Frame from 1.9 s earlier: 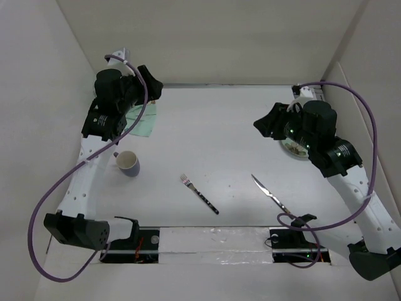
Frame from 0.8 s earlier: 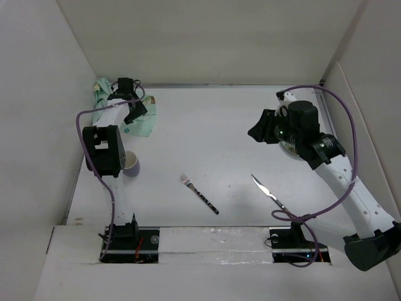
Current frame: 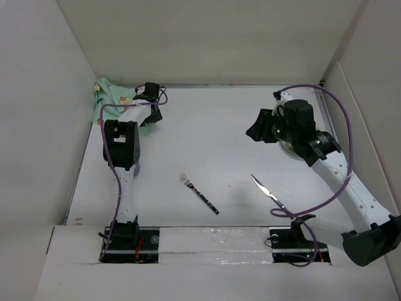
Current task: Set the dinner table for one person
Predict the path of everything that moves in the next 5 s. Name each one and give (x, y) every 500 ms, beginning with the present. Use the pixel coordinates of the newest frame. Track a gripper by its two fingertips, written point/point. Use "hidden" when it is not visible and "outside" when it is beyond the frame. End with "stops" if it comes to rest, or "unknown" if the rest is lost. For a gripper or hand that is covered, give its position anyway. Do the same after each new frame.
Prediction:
green patterned cloth placemat: (123, 113) (135, 114) (178, 130) (173, 129) (174, 130) (184, 125) (230, 111) (239, 143) (232, 131) (230, 130) (229, 129)
robot's left gripper: (144, 125)/(154, 122) (175, 122)/(177, 122) (205, 148)/(207, 148) (197, 146)/(199, 146) (198, 149)/(200, 150) (201, 132)/(203, 132) (185, 50)/(187, 50) (183, 105)/(185, 105) (185, 136)/(198, 133) (185, 147)/(199, 142) (183, 146)/(199, 141)
robot's right gripper: (246, 131)/(255, 132) (247, 130)/(255, 130) (260, 123)/(260, 123) (220, 126)/(231, 128) (198, 129)/(209, 131) (200, 125)/(200, 125) (253, 45)/(253, 45) (245, 142)/(245, 142) (227, 105)/(227, 105) (226, 107)/(226, 107) (226, 99)/(226, 99)

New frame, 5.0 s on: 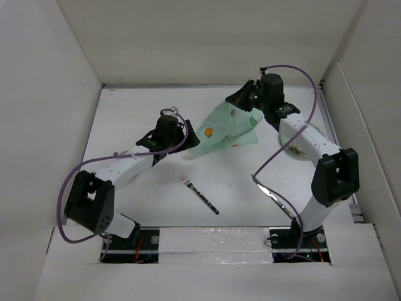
green patterned cloth placemat: (229, 129) (228, 127) (218, 117) (207, 119) (199, 127) (199, 128) (199, 128) (198, 128) (197, 129) (203, 128) (202, 127)
robot's left gripper: (183, 146)/(199, 141) (189, 138)/(203, 136) (188, 95)/(189, 95) (177, 72)/(179, 72) (152, 95)/(169, 90) (156, 127)/(164, 124) (152, 141)/(162, 138) (153, 148)/(162, 145) (157, 145)/(159, 145) (165, 114)/(166, 114) (167, 103)/(169, 102)
robot's right gripper: (226, 99)/(226, 99) (228, 97)/(228, 97) (245, 93)/(245, 93) (252, 68)/(252, 68) (234, 86)/(241, 89) (244, 135)/(244, 135) (245, 142)/(245, 142) (245, 142)/(246, 142) (244, 148)/(250, 150) (225, 175)/(235, 176) (216, 172)/(224, 173)

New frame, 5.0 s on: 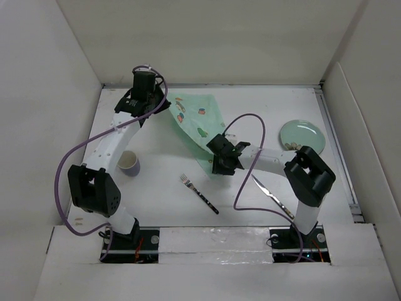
green patterned cloth placemat: (202, 127) (200, 127) (206, 93) (210, 103) (211, 121) (211, 109) (211, 87) (212, 74) (208, 95) (211, 125) (213, 132)
robot's left gripper: (167, 103)/(169, 103) (165, 93)/(167, 92) (151, 37)/(152, 36) (145, 93)/(146, 92) (150, 135)/(152, 134) (142, 100)/(144, 99) (128, 57)/(130, 56) (140, 56)/(141, 55) (145, 96)/(146, 95) (152, 144)/(153, 144) (150, 154)/(151, 153)
robot's right gripper: (216, 171)/(223, 172) (230, 167)/(230, 167) (279, 67)/(279, 67) (278, 108)/(278, 108) (265, 153)/(265, 153) (274, 107)/(274, 107) (297, 69)/(297, 69) (282, 53)/(282, 53) (276, 98)/(276, 98) (268, 141)/(268, 141) (270, 157)/(270, 157)

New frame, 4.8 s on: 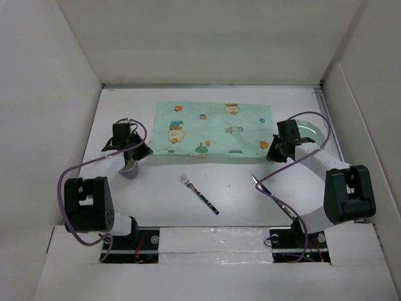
green patterned cloth placemat: (213, 130) (212, 135) (212, 138) stops
green floral plate: (303, 139) (303, 139) (303, 139) (303, 139) (303, 139) (300, 130) (278, 114) (240, 120) (212, 132) (213, 136) (213, 136)
robot's left gripper: (150, 151)/(151, 151) (150, 157)/(151, 156) (149, 154)/(155, 151) (172, 125)/(174, 125) (198, 133)/(205, 133) (196, 132)/(204, 132) (198, 111)/(206, 111) (188, 114)/(198, 114) (179, 115)/(190, 115) (176, 94)/(178, 94) (144, 91)/(156, 87)
robot's right gripper: (269, 158)/(269, 158) (271, 159)/(271, 159) (269, 157)/(275, 159) (308, 139)/(315, 148) (310, 150)/(312, 160) (309, 145)/(309, 147) (308, 122)/(308, 122) (238, 131)/(238, 131) (229, 136)/(229, 136) (229, 131)/(238, 138) (199, 132)/(199, 132)

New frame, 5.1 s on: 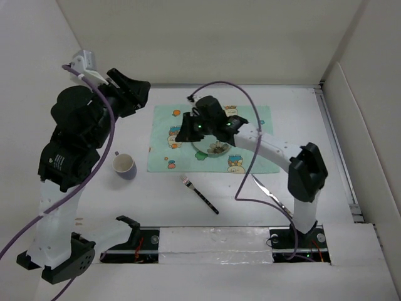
purple mug: (125, 167) (125, 167) (131, 164) (160, 140) (232, 100) (260, 104) (260, 105) stops
dark-handled fork: (199, 194) (199, 194) (199, 194) (199, 194) (199, 194) (199, 194) (199, 194) (199, 194) (199, 194) (199, 194) (192, 191)
robot's left gripper: (136, 87)/(148, 82) (146, 113)/(158, 109) (147, 122)/(160, 119) (147, 115)/(160, 112) (171, 108)/(184, 105) (178, 101)/(190, 100) (179, 102)/(191, 101) (182, 103)/(187, 103) (174, 109)/(177, 109) (153, 109)/(165, 107) (148, 110)/(160, 108)
robot's right gripper: (177, 138)/(178, 138) (127, 155)/(142, 152) (132, 164)/(136, 164) (163, 138)/(164, 138) (269, 97)/(270, 98) (270, 103)/(271, 103) (270, 106)/(271, 106) (271, 94)/(272, 95) (224, 148)/(225, 148) (201, 201)/(209, 195) (197, 202)/(197, 202)

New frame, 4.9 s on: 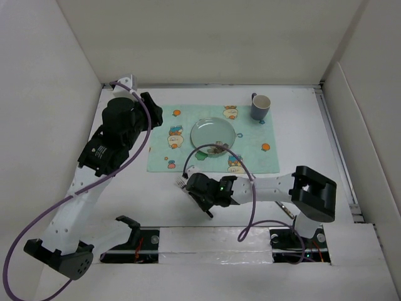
dark-handled fork: (194, 198) (176, 146) (172, 135) (177, 137) stops
steel table knife: (273, 197) (273, 197) hidden hidden hidden (273, 197) (273, 197) (274, 198) (259, 202) (231, 203) (223, 203)
robot's left gripper: (149, 111)/(161, 108) (146, 115)/(158, 113) (147, 133)/(158, 130) (152, 141)/(163, 138) (152, 141)/(163, 139) (160, 136)/(169, 134) (165, 135)/(173, 134) (158, 134)/(166, 134) (157, 135)/(165, 134) (161, 136)/(169, 135) (164, 136)/(171, 135)
robot's right gripper: (201, 203)/(201, 203) (174, 140)/(174, 140) (175, 143)/(175, 143) (179, 142)/(179, 142) (177, 144)/(183, 145) (210, 139)/(210, 139) (252, 183)/(270, 189) (262, 187)/(281, 193) (257, 193)/(263, 194) (223, 194)/(228, 195) (220, 210)/(232, 208)

